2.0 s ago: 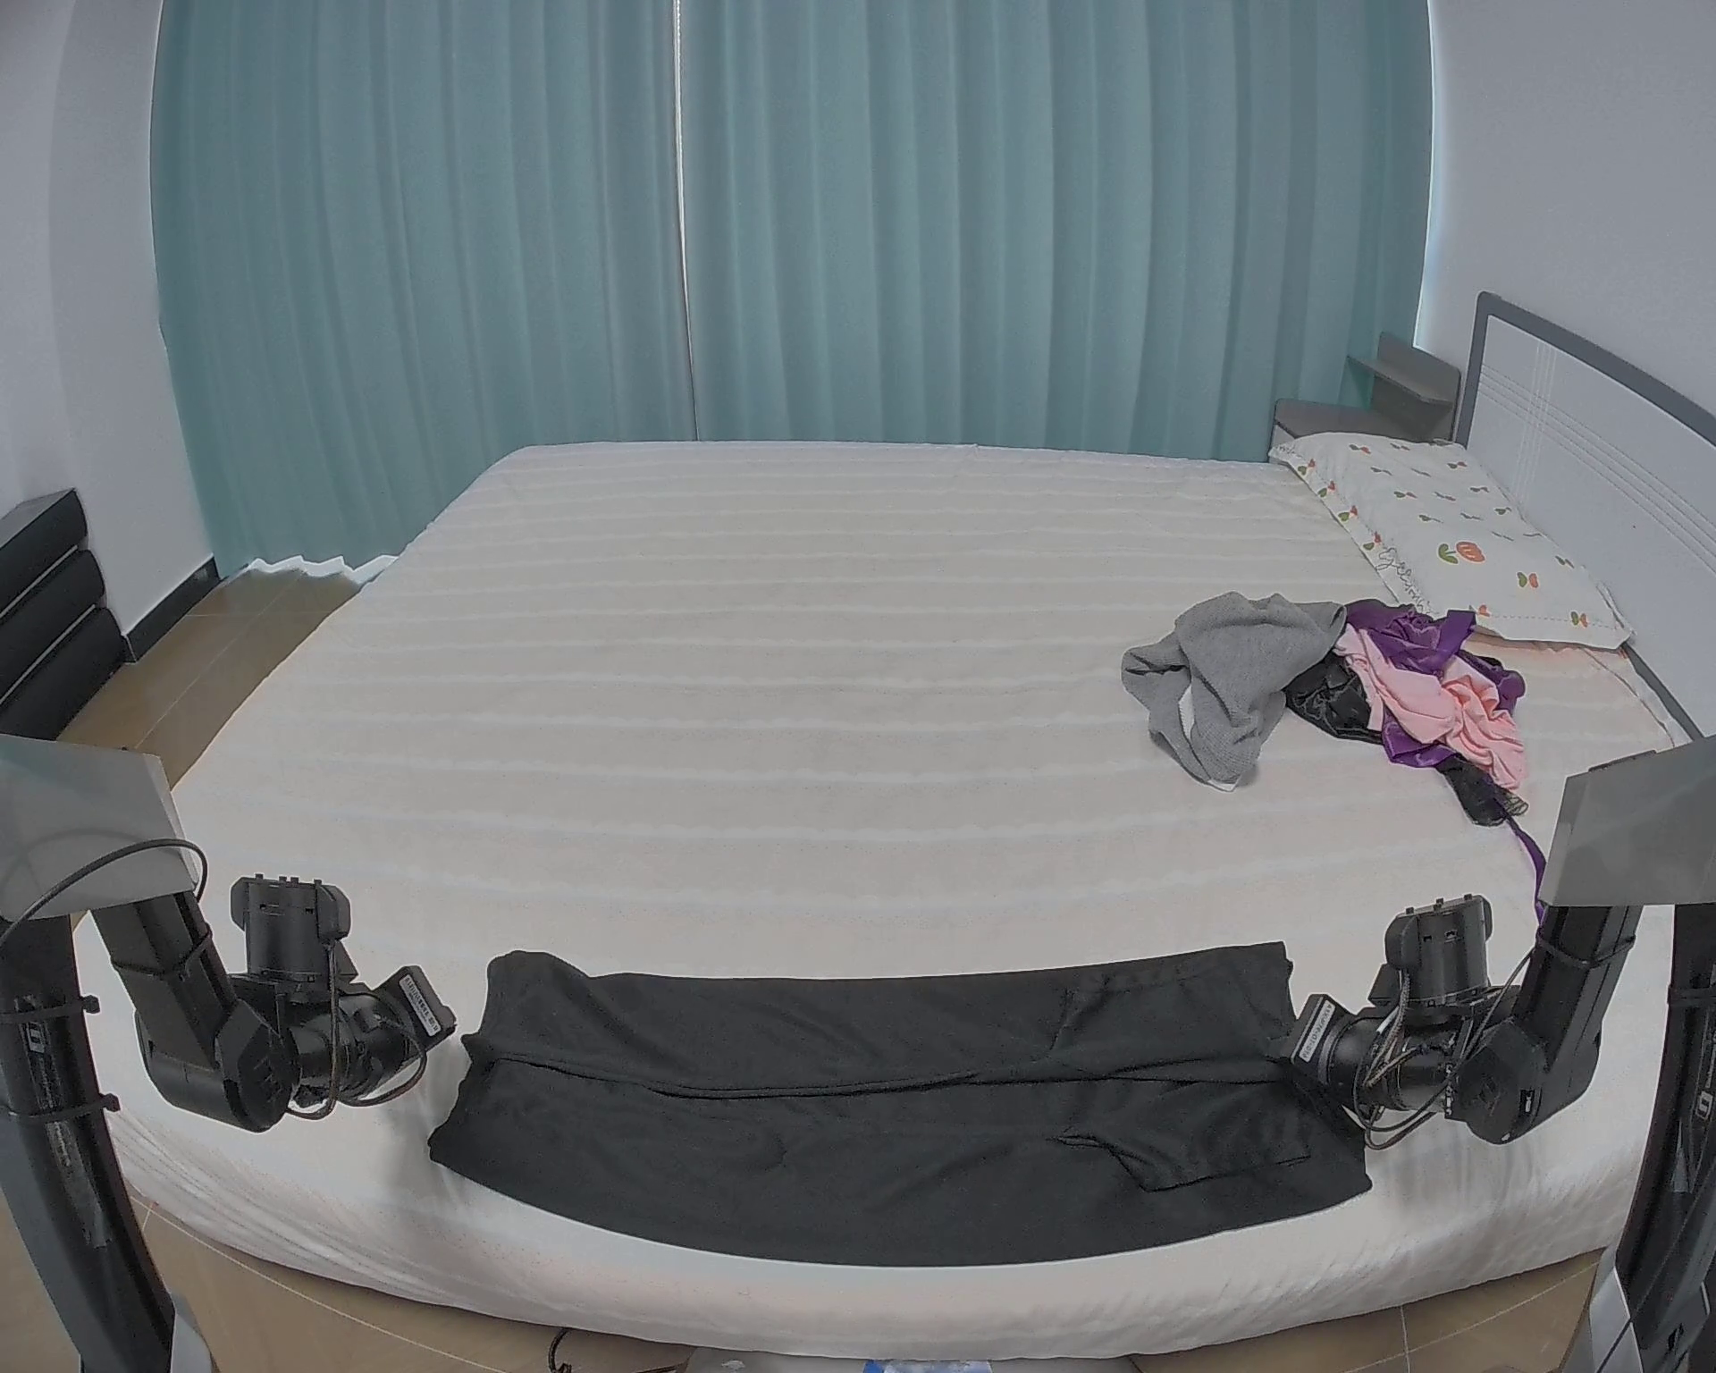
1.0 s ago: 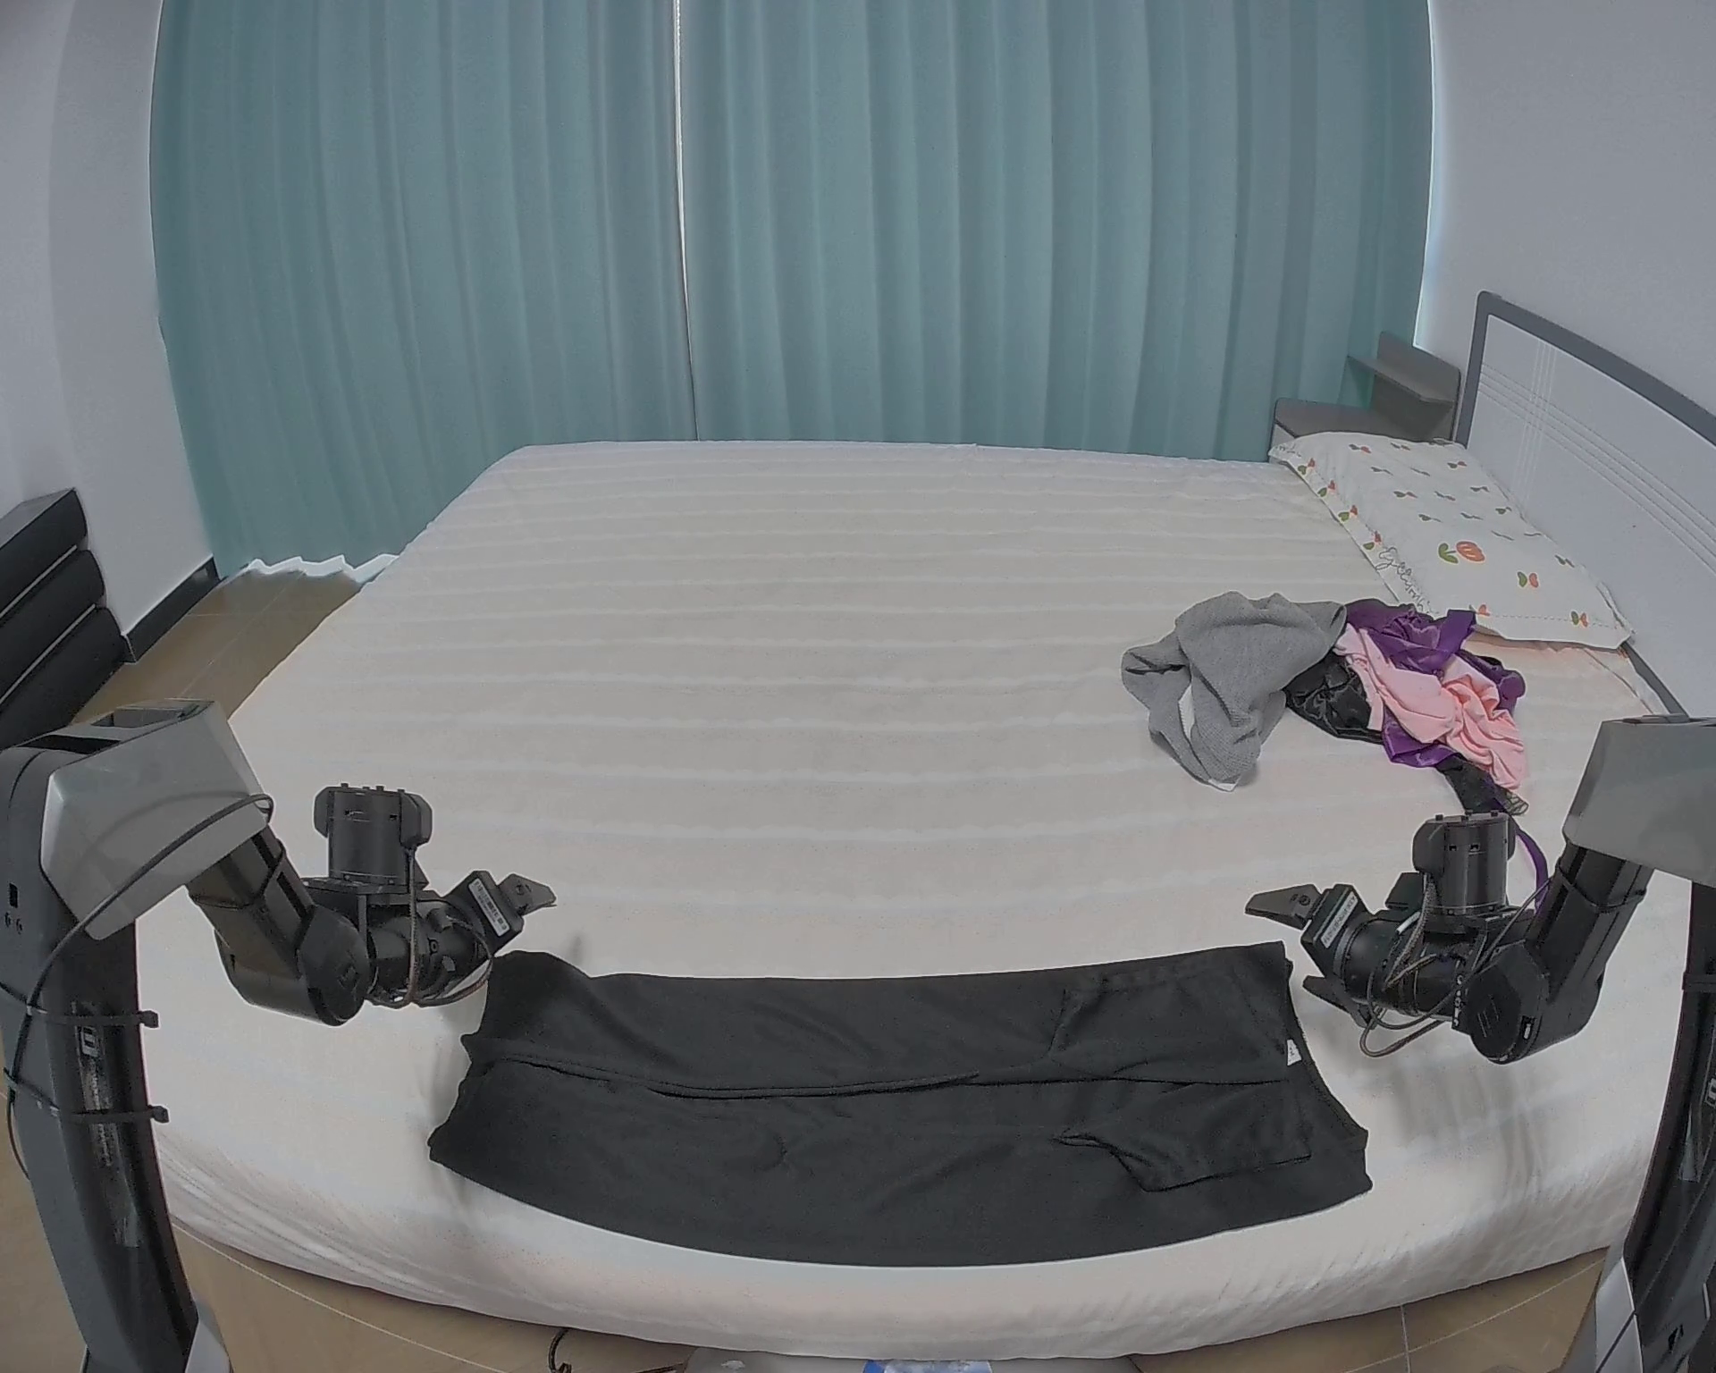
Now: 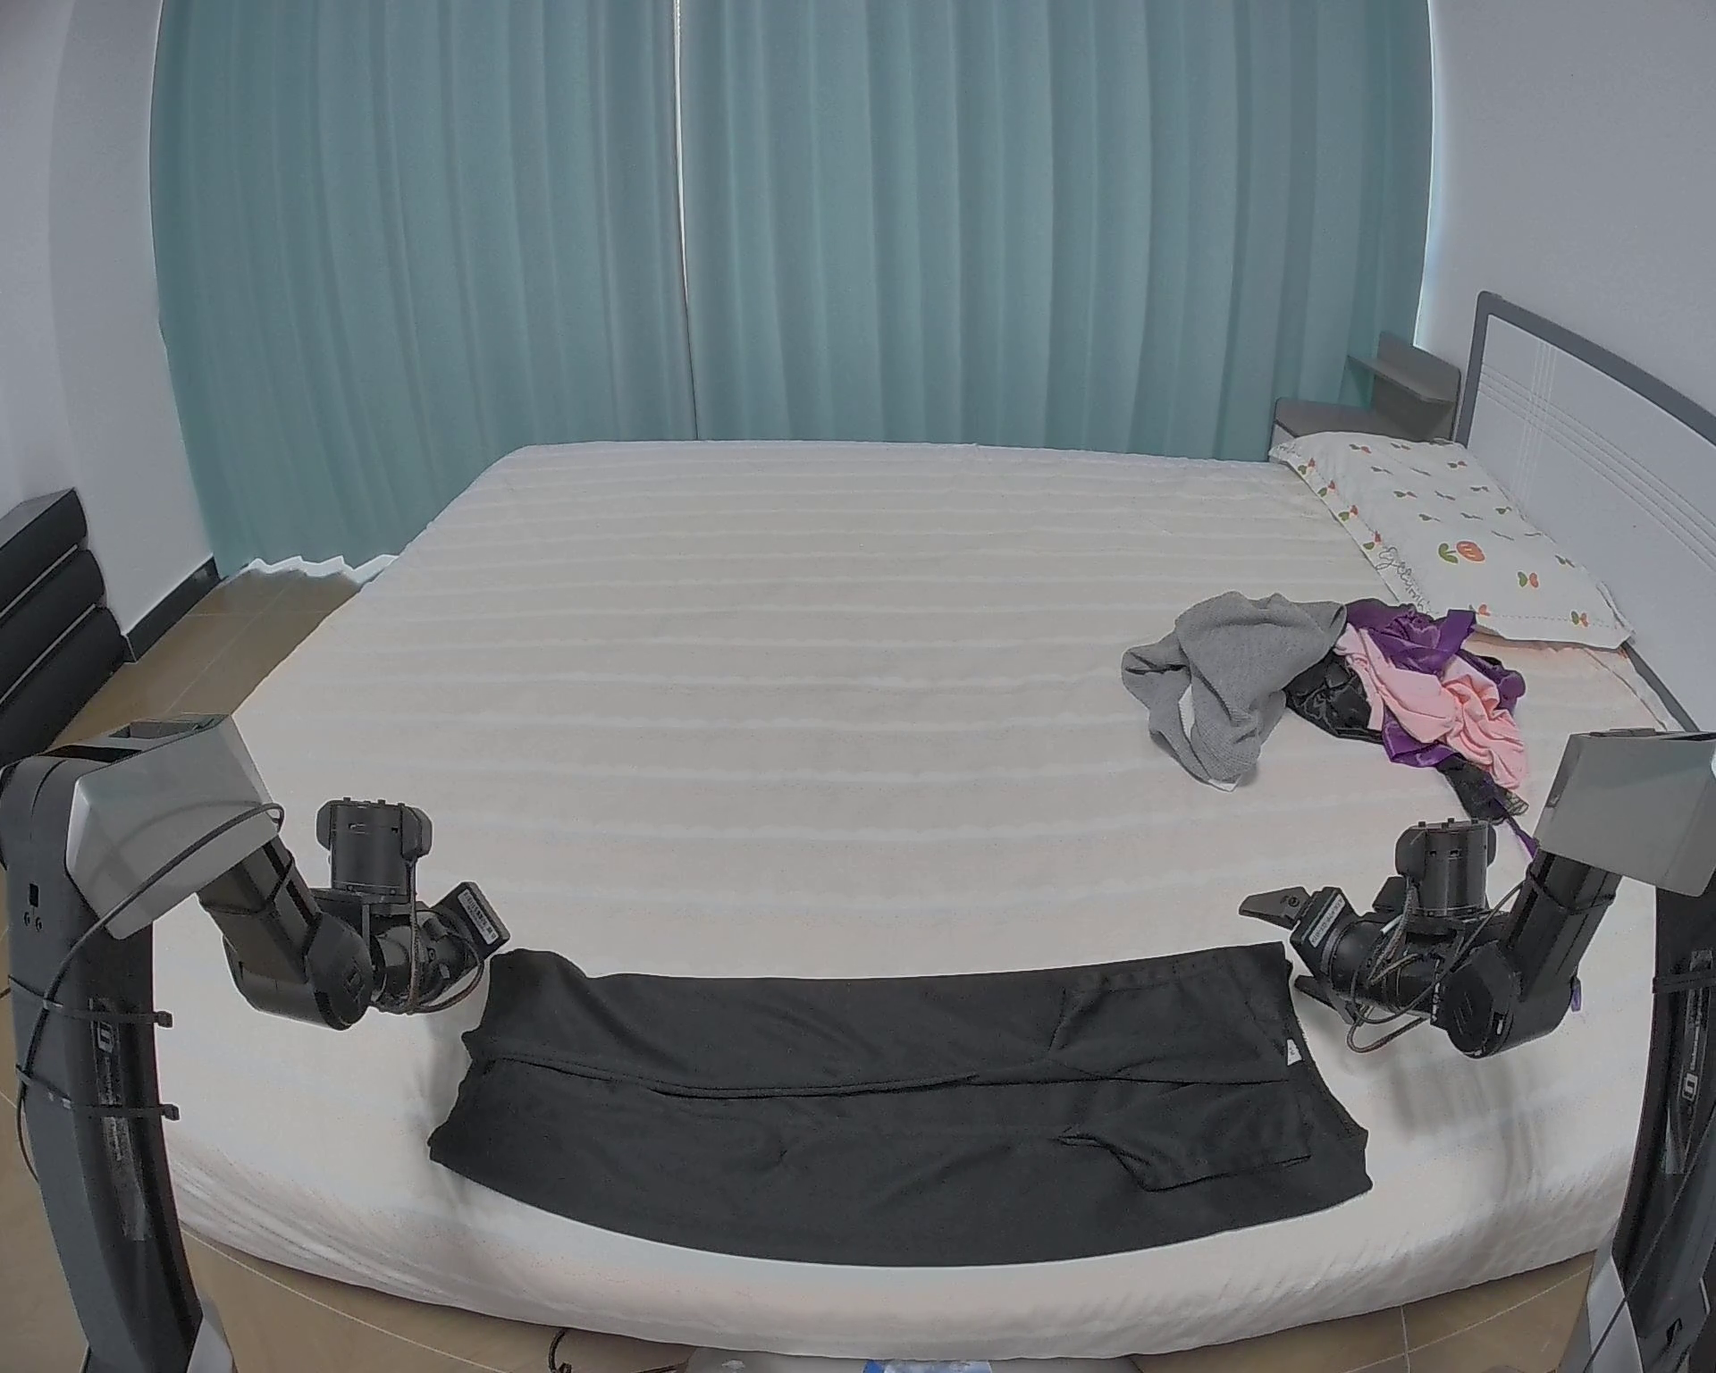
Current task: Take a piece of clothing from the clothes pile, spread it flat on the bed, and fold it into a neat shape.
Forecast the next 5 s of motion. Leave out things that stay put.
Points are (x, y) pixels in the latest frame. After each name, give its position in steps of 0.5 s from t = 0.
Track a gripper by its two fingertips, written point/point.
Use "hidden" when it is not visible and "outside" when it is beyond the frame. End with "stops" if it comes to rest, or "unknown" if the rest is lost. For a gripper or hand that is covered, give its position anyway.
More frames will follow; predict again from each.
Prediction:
black trousers: (906, 1102) (906, 1102) (905, 1101) (904, 1097) (904, 1097) (904, 1097) (904, 1097) (904, 1090) (906, 1052) stops
robot's left gripper: (486, 945)/(490, 941) (482, 973)/(551, 905) (516, 954)/(530, 941) (493, 940)/(497, 936) (496, 943)/(500, 939) (497, 945)/(501, 941) (481, 961)/(517, 926) (446, 1002)/(512, 927) (430, 1033)/(495, 957) (448, 1079)/(522, 1013) (470, 1078)/(475, 1074)
robot's right gripper: (1245, 913)/(1299, 984) (1244, 916)/(1297, 988) (1244, 915)/(1297, 987) (1244, 915)/(1297, 986) (1236, 918)/(1292, 977) (1270, 935)/(1274, 939) (1255, 912)/(1295, 959) (1275, 893)/(1318, 974) (1280, 908)/(1322, 990) stops

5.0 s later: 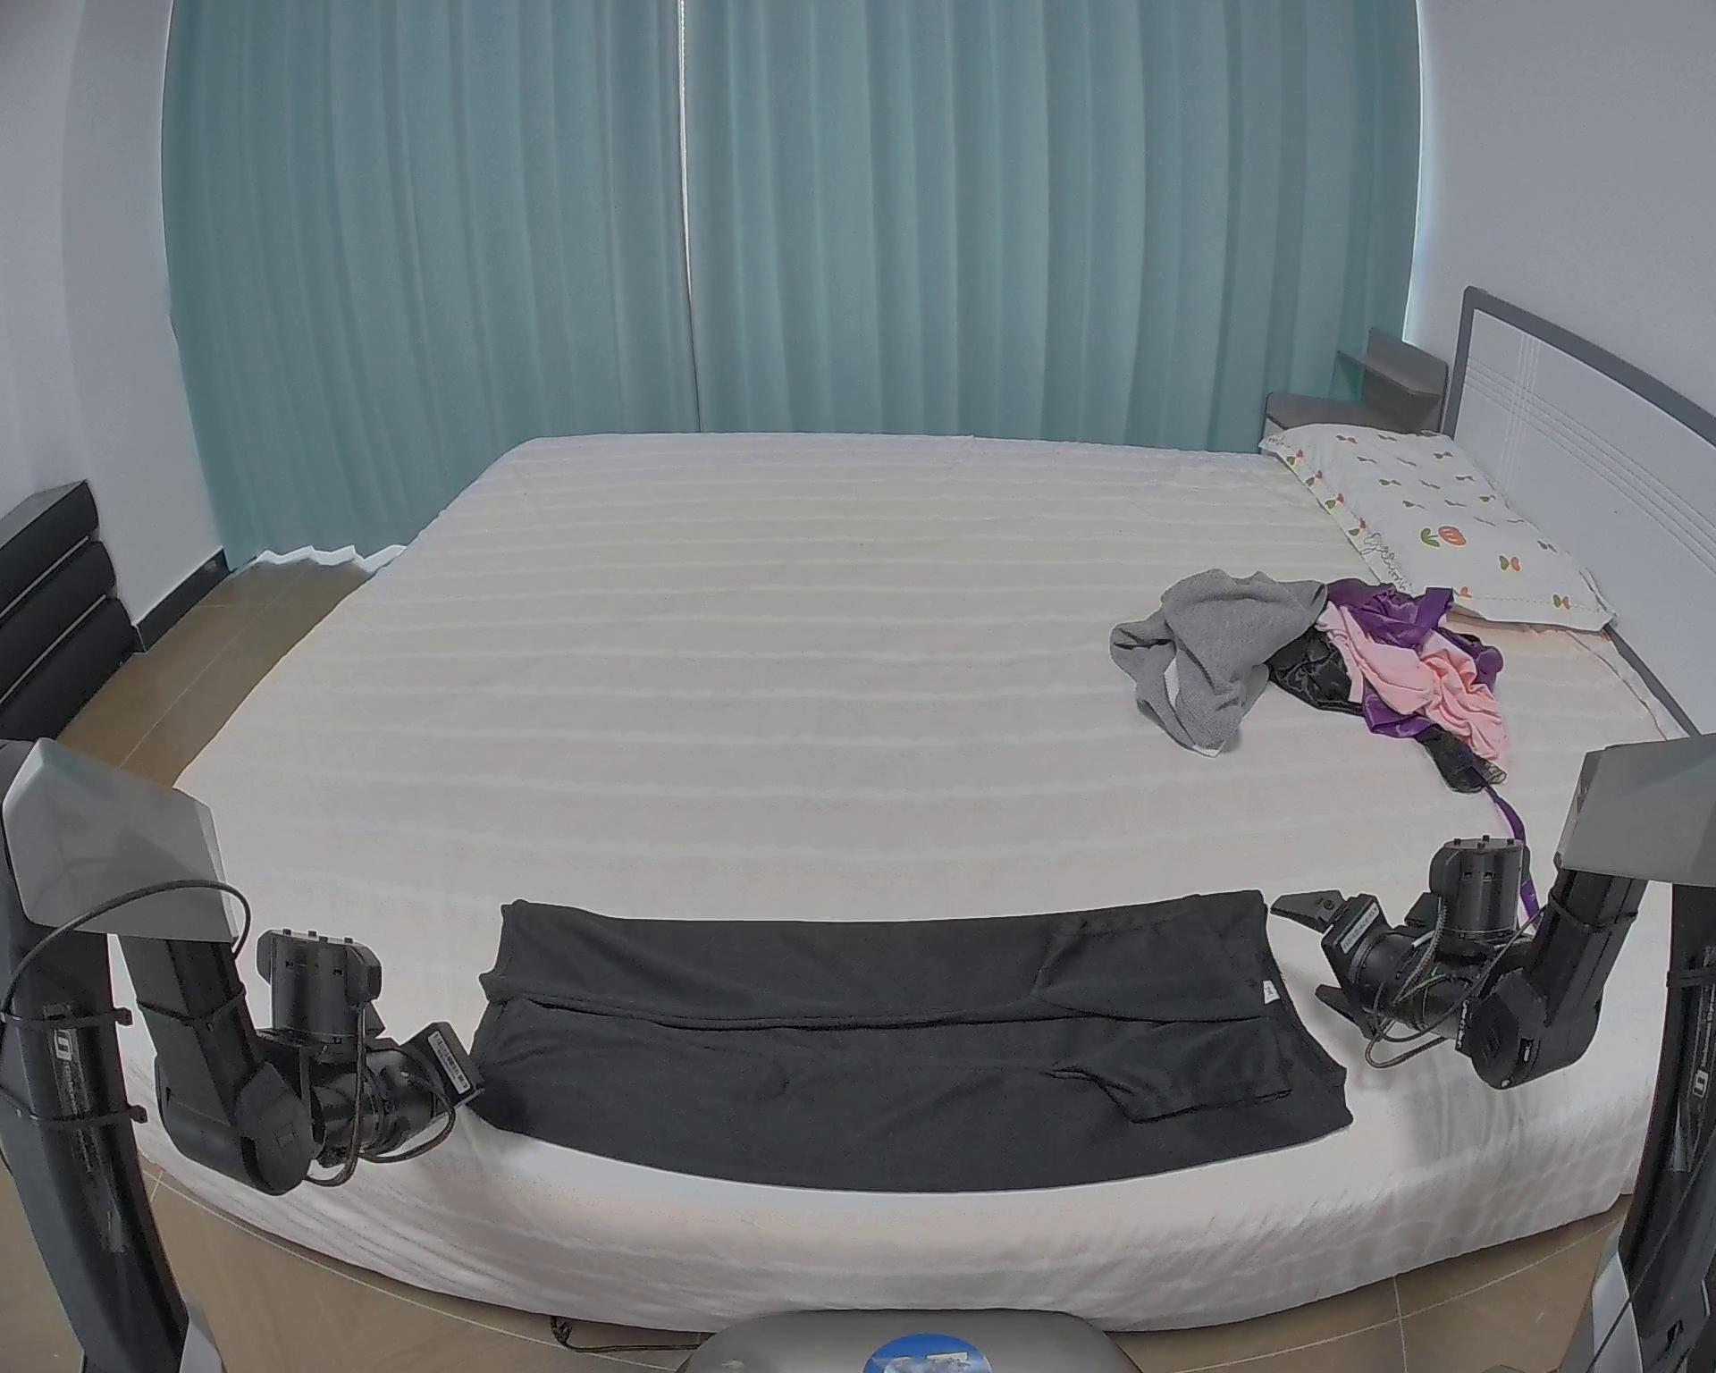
robot's left gripper: (470, 1078)/(475, 1074) (455, 1105)/(461, 1102) (413, 1100)/(489, 1059) (433, 1012)/(514, 950) (459, 973)/(543, 926) (464, 995)/(553, 961) (476, 1011)/(568, 985) (499, 1023)/(584, 1003) (535, 1011)/(543, 1009) (536, 1006)/(544, 1004) (554, 971)/(561, 968)

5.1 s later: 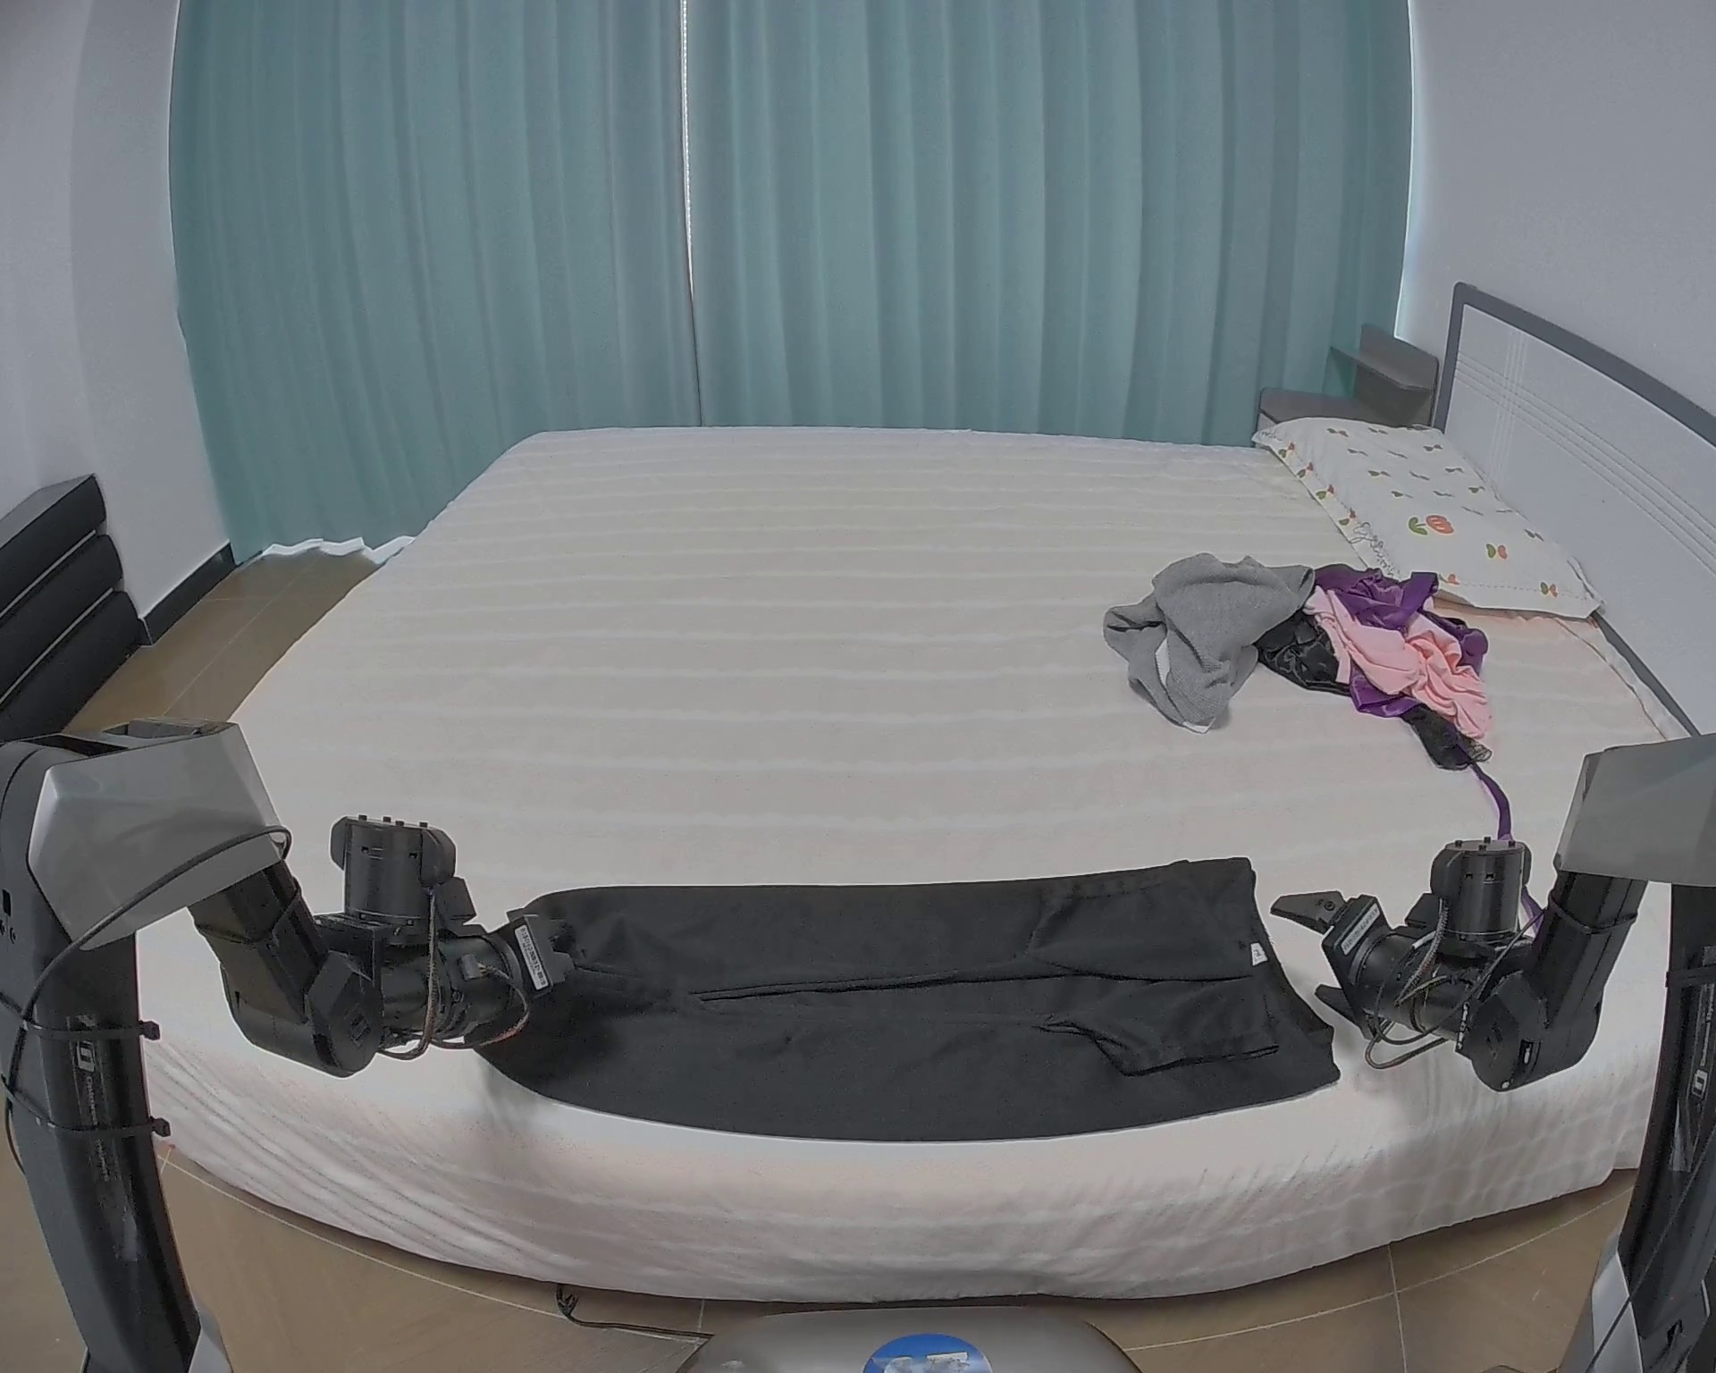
black trousers: (912, 1003) (865, 1009) (818, 1014) (761, 1011) (724, 1032) (724, 1038) (771, 1038) (818, 1038) (867, 1039) (923, 1047) (968, 1054)
robot's left gripper: (560, 969)/(567, 966) (581, 943)/(588, 940) (638, 924)/(647, 920) (751, 880)/(761, 877) (816, 904)/(835, 896) (804, 914)/(922, 846) (718, 919)/(823, 836) (630, 970)/(701, 872) (614, 997)/(680, 901) (616, 1012)/(683, 918) (616, 1014)/(684, 921)
robot's right gripper: (1278, 912)/(1321, 993) (1278, 912)/(1320, 993) (1277, 914)/(1319, 995) (1277, 913)/(1319, 994) (1275, 915)/(1317, 996) (1275, 917)/(1317, 997) (1274, 916)/(1317, 997) (1189, 942)/(1250, 1015) (1074, 1046)/(1173, 1080) (1037, 1068)/(1152, 1086) (1090, 1066)/(1209, 1074)

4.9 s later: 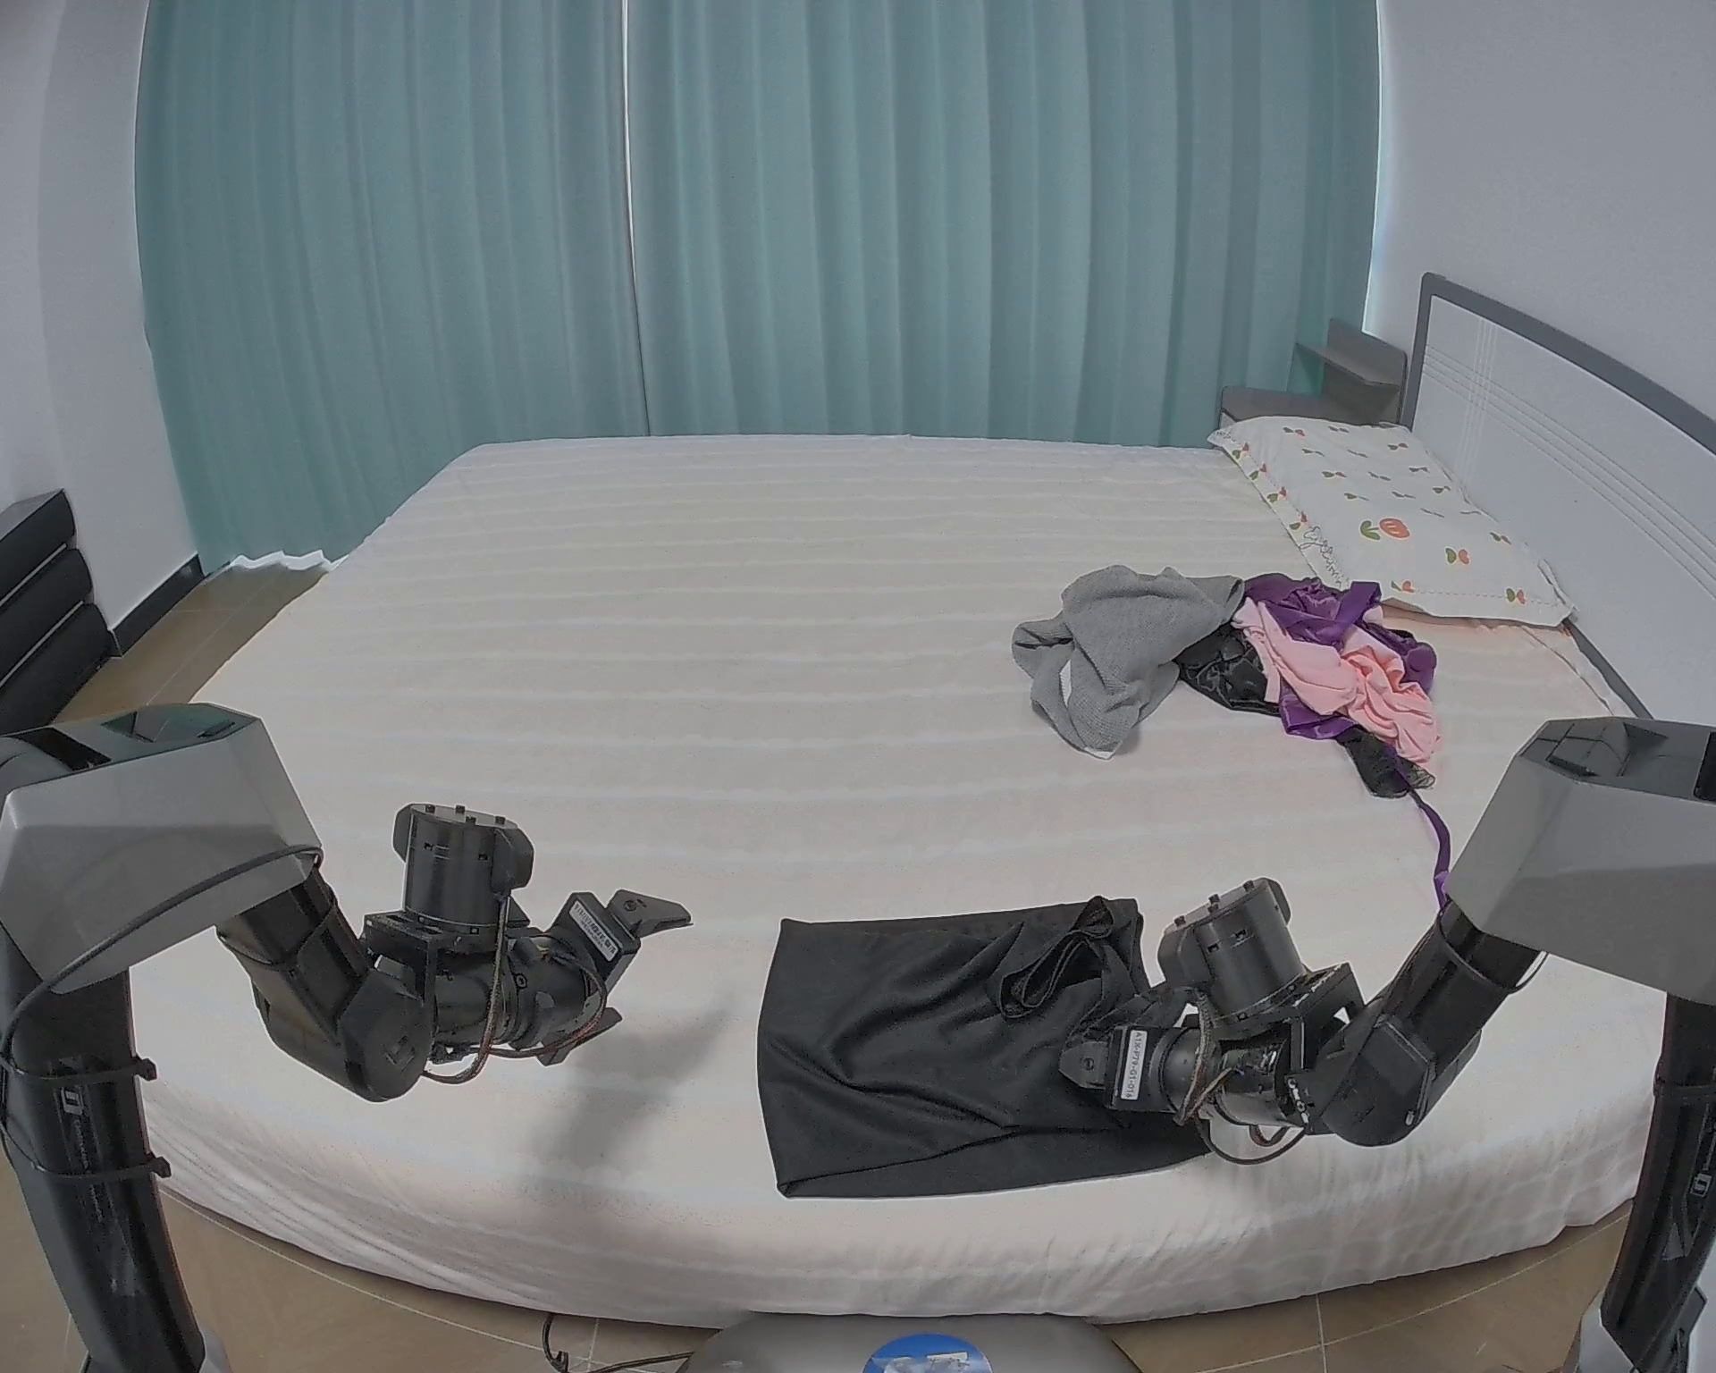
robot's left gripper: (616, 1014)/(684, 921) (617, 1014)/(684, 921) (616, 1015)/(684, 921) (616, 1015)/(684, 922) (618, 1017)/(686, 925) (617, 1019)/(686, 928) (649, 985)/(719, 894) (678, 959)/(754, 877) (728, 967)/(816, 897) (767, 946)/(857, 881) (784, 907)/(790, 903)
robot's right gripper: (1073, 1062)/(1194, 1072) (1176, 1104)/(1291, 1107) (1202, 1057)/(1309, 1073) (1034, 1003)/(1146, 1030) (949, 973)/(1060, 1002) (1081, 876)/(1172, 923) (1091, 865)/(1172, 916) (1117, 899)/(1126, 904) (1180, 884)/(1184, 887) (1181, 895)/(1186, 898) (1180, 899)/(1184, 902)

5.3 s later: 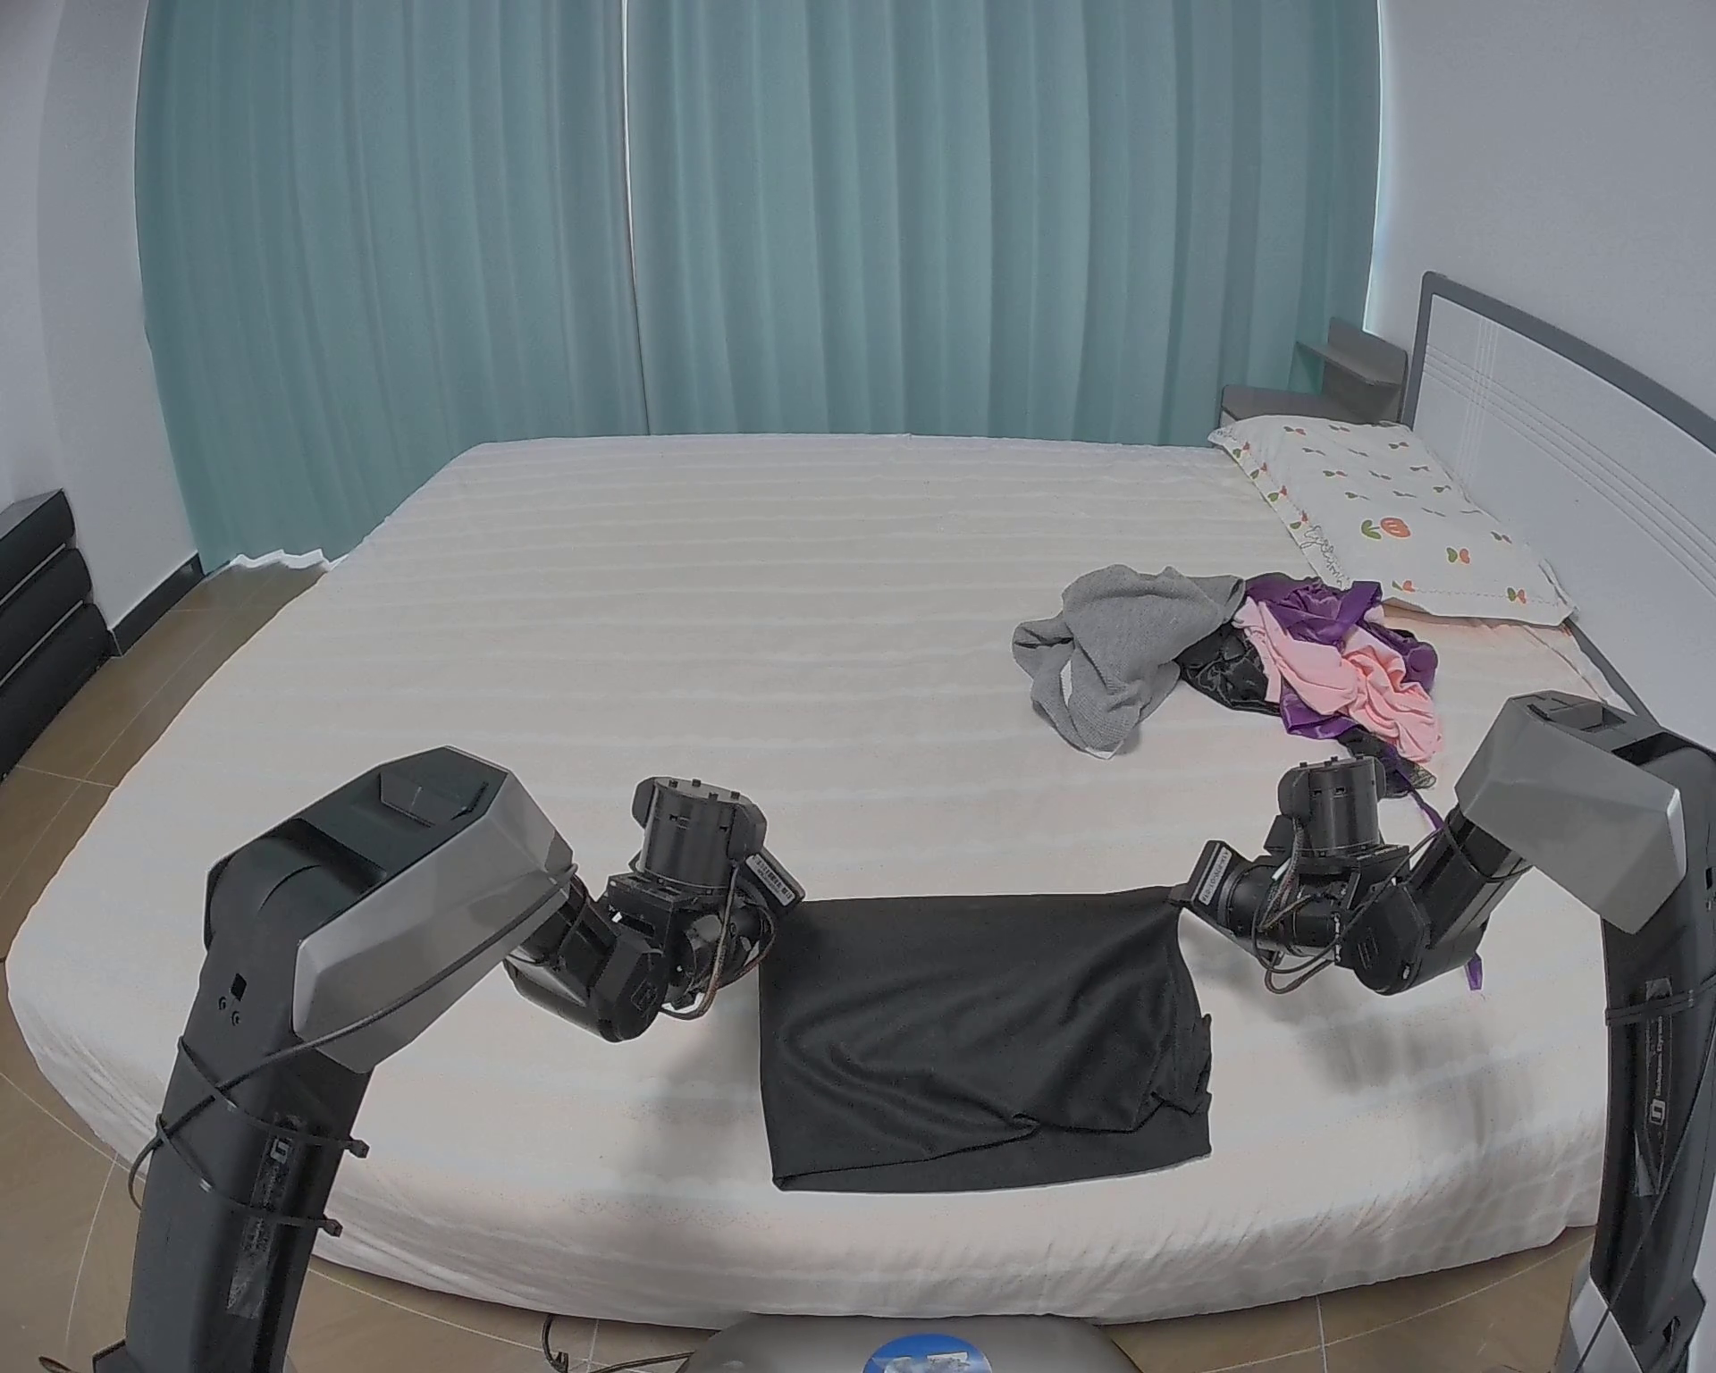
robot's left gripper: (759, 901)/(765, 896) (745, 897)/(750, 892) (710, 932)/(788, 856) (693, 939)/(763, 852) stops
robot's right gripper: (1176, 900)/(1180, 903) (1158, 901)/(1164, 905) (1142, 921)/(1218, 972) (1132, 1029)/(1210, 1056) (1128, 1055)/(1190, 1074) (1202, 1083)/(1206, 1084) (1247, 1095)/(1251, 1096) (1252, 1105)/(1256, 1106) (1209, 1053)/(1284, 1066) (1151, 900)/(1215, 952) (1098, 869)/(1166, 927)

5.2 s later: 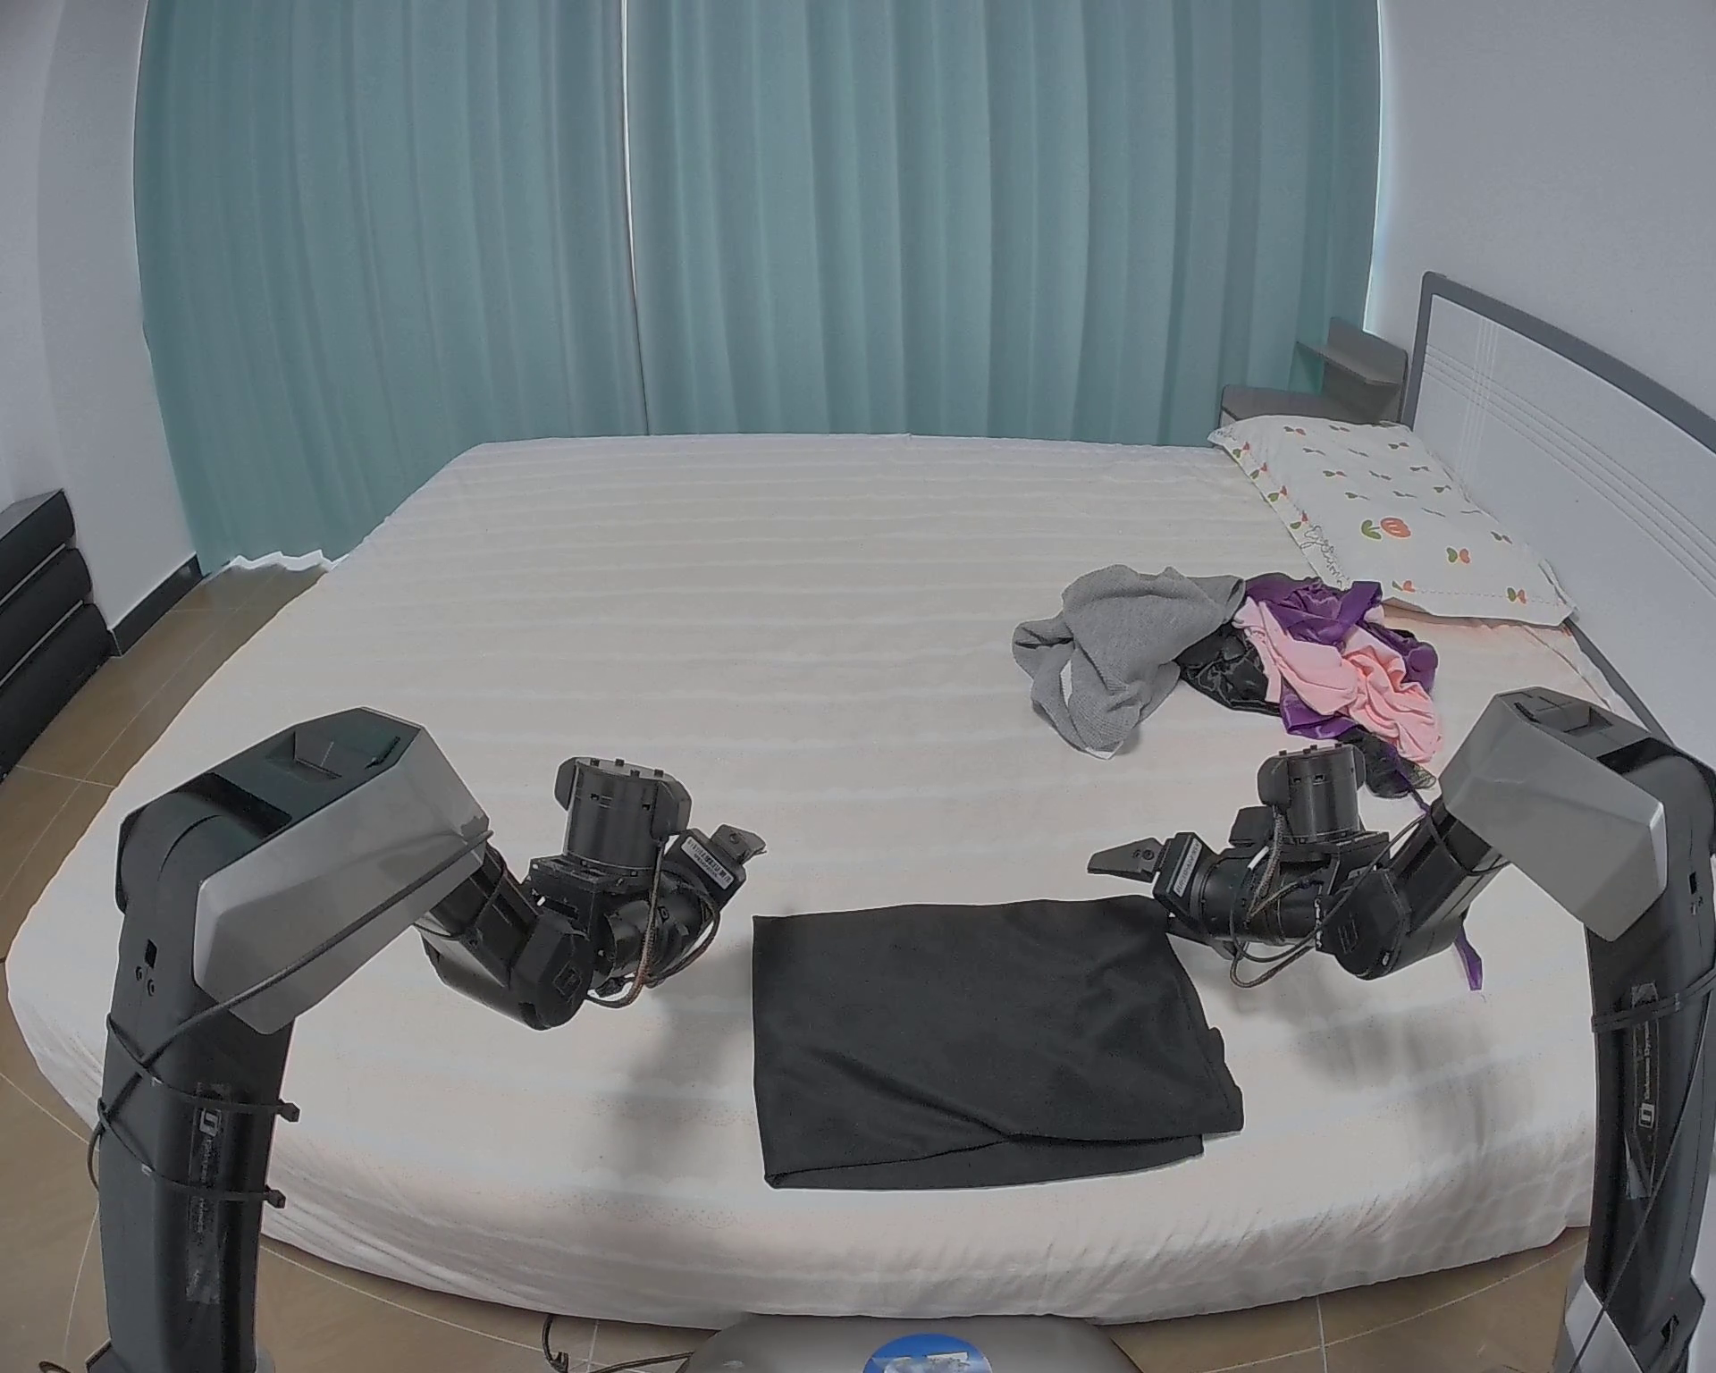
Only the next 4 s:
robot's left gripper: (684, 936)/(755, 849) (696, 931)/(773, 850) (727, 936)/(811, 866) (774, 908)/(779, 905) (749, 895)/(753, 891) (716, 930)/(789, 861) (691, 939)/(766, 857) stops
robot's right gripper: (1095, 870)/(1163, 927) (1136, 894)/(1143, 900) (1169, 871)/(1172, 874) (1169, 871)/(1172, 875) (1170, 872)/(1174, 875) (1146, 857)/(1208, 911) (1183, 990)/(1250, 1022) (1184, 1074)/(1249, 1078) (1240, 1084)/(1243, 1084)

